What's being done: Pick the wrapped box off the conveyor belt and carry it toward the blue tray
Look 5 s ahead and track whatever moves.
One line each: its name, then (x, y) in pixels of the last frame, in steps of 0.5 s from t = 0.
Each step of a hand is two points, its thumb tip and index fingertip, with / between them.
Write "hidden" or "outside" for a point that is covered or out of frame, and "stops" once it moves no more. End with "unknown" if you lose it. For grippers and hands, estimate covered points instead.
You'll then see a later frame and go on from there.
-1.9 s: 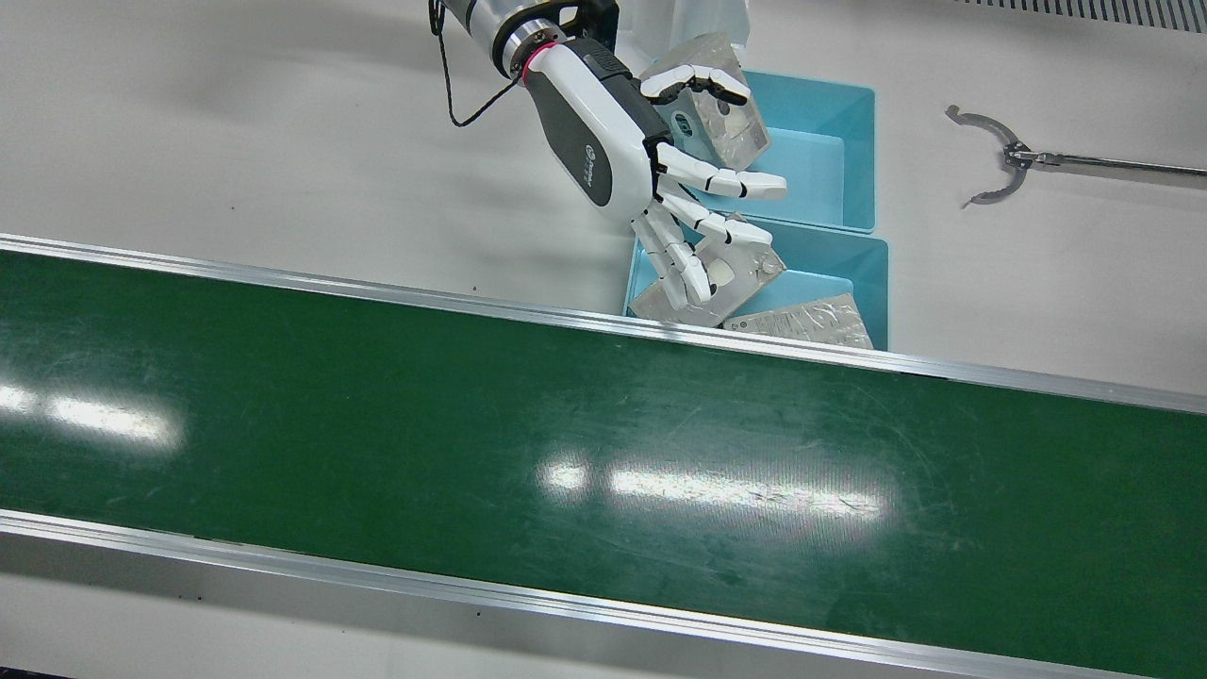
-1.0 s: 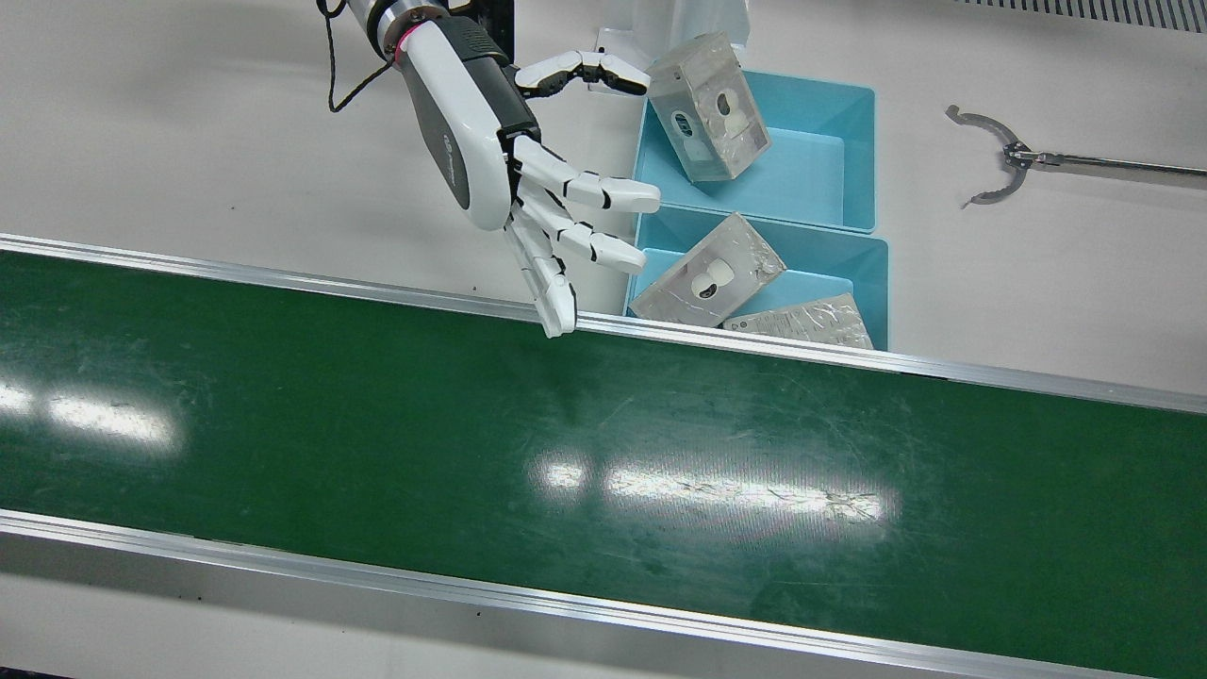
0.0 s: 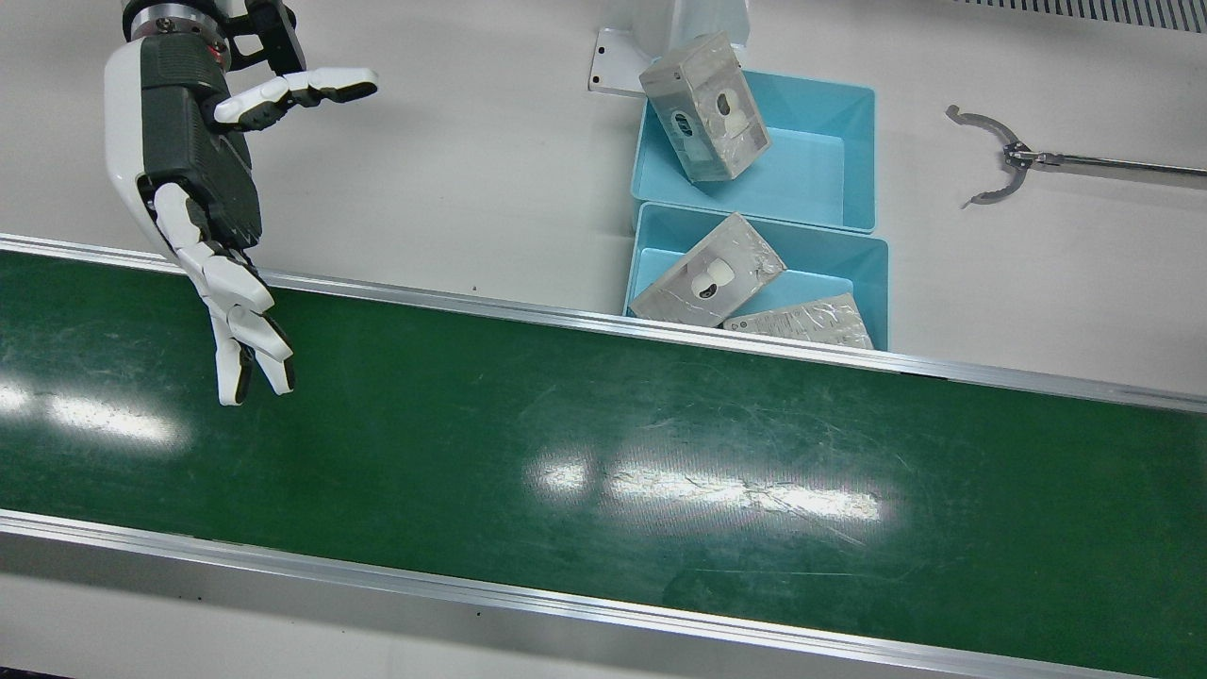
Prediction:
plastic-wrapped white box: hidden hidden (1186, 572) (1168, 564) (1151, 555) (1129, 548) (1106, 542) (1080, 535) (1034, 527) (988, 520) (941, 513)
white five-fingered robot hand: (375, 83)/(289, 355) (361, 82)/(282, 353) (358, 96)/(281, 360) (371, 136)/(290, 379) (385, 176)/(299, 398) (387, 197)/(300, 418) (385, 210)/(298, 438) (383, 223)/(297, 457) (388, 224)/(303, 465) (328, 223)/(248, 488) (261, 221)/(188, 513)

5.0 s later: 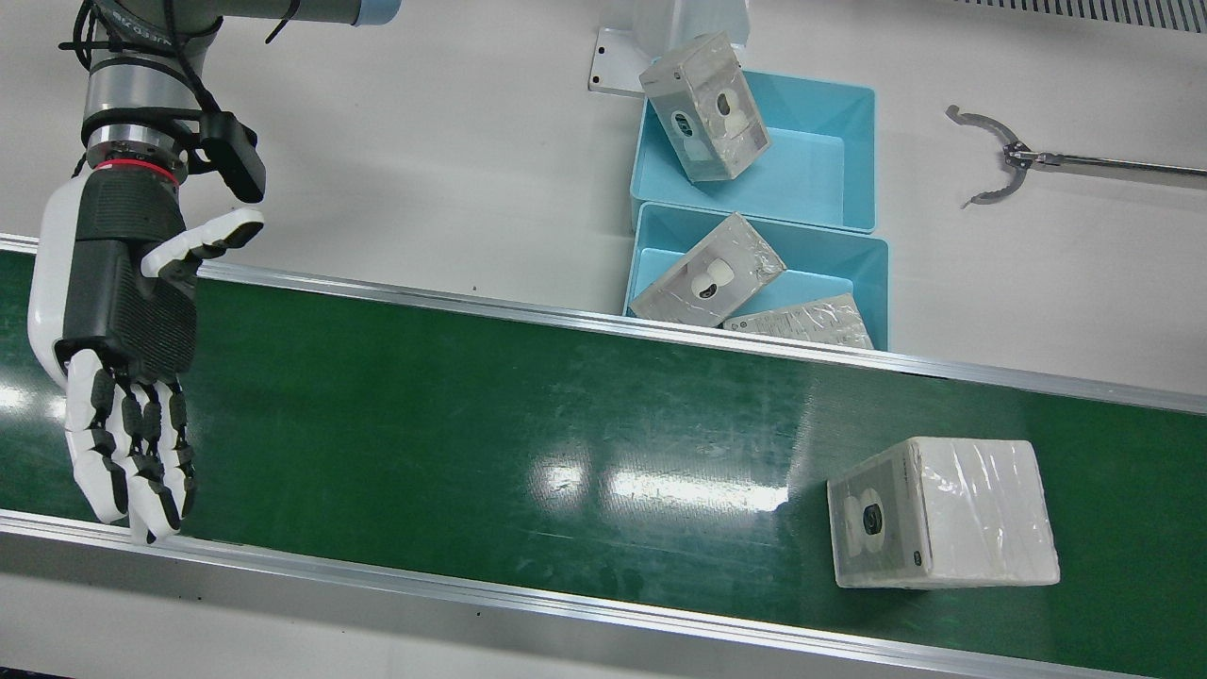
plastic-wrapped white box: (943, 513) (894, 506) (847, 499) (802, 493) (754, 486) (704, 479) (652, 471) (599, 464) (550, 459) (502, 453) (455, 447)
white five-fingered robot hand: (260, 221)/(187, 513) (294, 242)/(221, 522) (312, 252)/(246, 528) (304, 244)/(251, 527) (295, 239)/(252, 520) (299, 246)/(260, 522) (316, 266)/(273, 531) (333, 286)/(286, 540) (345, 298)/(300, 551) (369, 306)/(308, 555) (395, 313)/(316, 557)

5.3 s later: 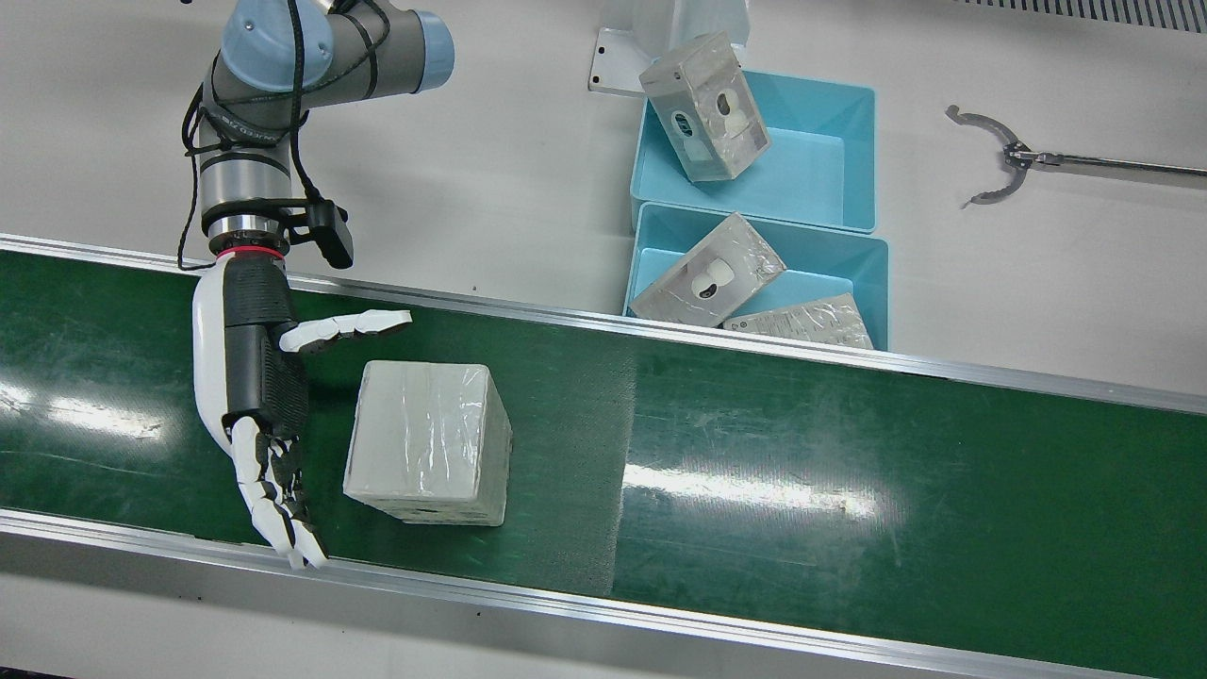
plastic-wrapped white box: (428, 443) (388, 436) (348, 428) (339, 398) (355, 352) (490, 232) (634, 106) (712, 34) (722, 20) (732, 6) (739, 26)
white five-fingered robot hand: (409, 317)/(321, 558) (405, 319)/(317, 559) (401, 322)/(313, 560) (398, 299)/(344, 516) (394, 256)/(403, 437) (514, 158)/(540, 297) (642, 57)/(682, 153) (708, 5)/(755, 74) (711, 5)/(757, 62) (713, 4)/(760, 52) (722, 9)/(802, 66)

